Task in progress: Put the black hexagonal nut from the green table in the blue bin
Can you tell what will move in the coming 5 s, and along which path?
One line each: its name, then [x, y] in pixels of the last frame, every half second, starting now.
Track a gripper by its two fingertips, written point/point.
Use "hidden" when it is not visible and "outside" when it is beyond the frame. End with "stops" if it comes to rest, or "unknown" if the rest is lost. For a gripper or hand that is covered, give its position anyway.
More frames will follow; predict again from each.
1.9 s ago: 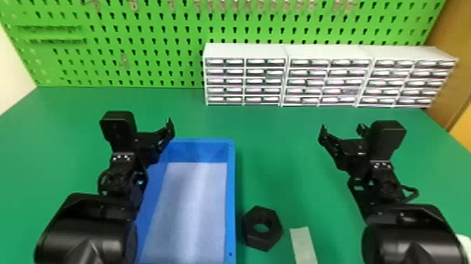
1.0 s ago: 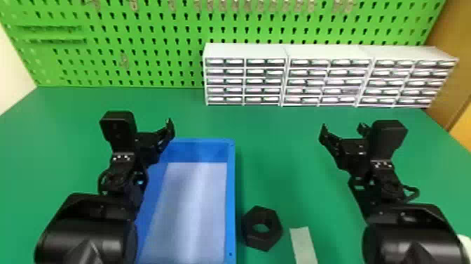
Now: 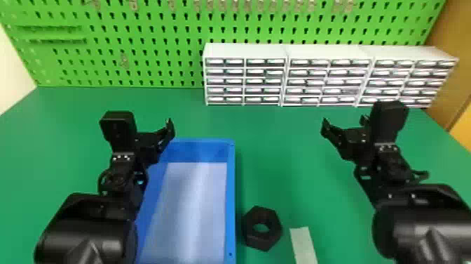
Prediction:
robot's right gripper: [327, 117]/[360, 115] [314, 111]/[347, 105] [296, 125]/[326, 113] [272, 150]/[297, 132] [263, 174]/[283, 153] [264, 190]/[283, 168] [263, 202]/[283, 181] [262, 211]/[282, 189] [264, 216]/[283, 194] [263, 218]/[281, 196] [263, 220]/[278, 202]

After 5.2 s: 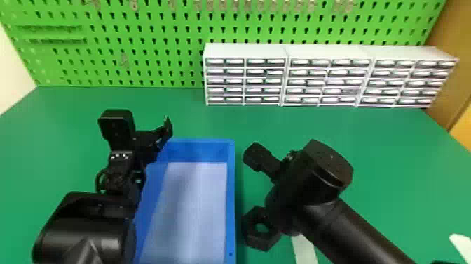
black hexagonal nut: [262, 229] [263, 226] [263, 225] [272, 199] [281, 173] [289, 147] [283, 120] [245, 115] [202, 150] [189, 180] [189, 195]
robot's left gripper: [132, 117]/[168, 117] [132, 117]/[168, 117] [132, 117]/[168, 118] [131, 117]/[167, 118] [130, 117]/[166, 118] [131, 117]/[167, 117] [126, 113]/[163, 114] [113, 109]/[151, 110] [101, 105]/[140, 105] [97, 102]/[138, 102] [97, 101]/[138, 102]
robot's right gripper: [264, 220]/[276, 205] [266, 218]/[271, 211] [265, 216]/[270, 209] [269, 200]/[274, 195] [283, 172]/[288, 167] [294, 139]/[300, 134] [291, 110]/[298, 106] [246, 103]/[252, 98] [203, 138]/[208, 132] [190, 171]/[195, 164] [192, 187]/[197, 180]

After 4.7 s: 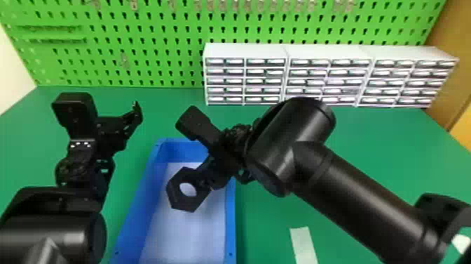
black hexagonal nut: [188, 190] [189, 198] [186, 203] [187, 204] stops
robot's right gripper: [191, 178]/[196, 171] [192, 191]/[197, 184] [192, 193]/[198, 183] [189, 200]/[205, 177] [190, 197]/[206, 174] [193, 167]/[211, 146] [212, 126]/[234, 109] [230, 100]/[253, 87] [259, 82]/[283, 73] [284, 80]/[309, 73] [298, 86]/[325, 81]

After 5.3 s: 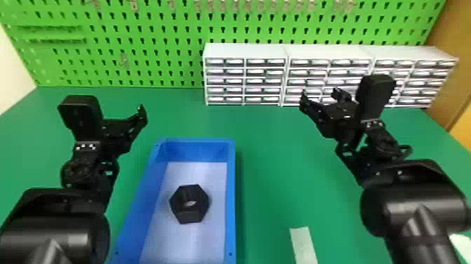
robot's left gripper: [103, 105]/[143, 105] [106, 109]/[144, 109] [114, 113]/[152, 114] [115, 114]/[153, 114] [115, 116]/[153, 116] [117, 117]/[154, 117] [119, 118]/[157, 117] [121, 119]/[158, 119] [123, 118]/[160, 118] stops
robot's right gripper: [303, 90]/[331, 87] [307, 97]/[335, 94] [308, 104]/[336, 101] [311, 107]/[339, 104] [314, 109]/[342, 107] [317, 109]/[346, 108] [317, 111]/[345, 109] [318, 113]/[347, 111] [318, 116]/[346, 114] stops

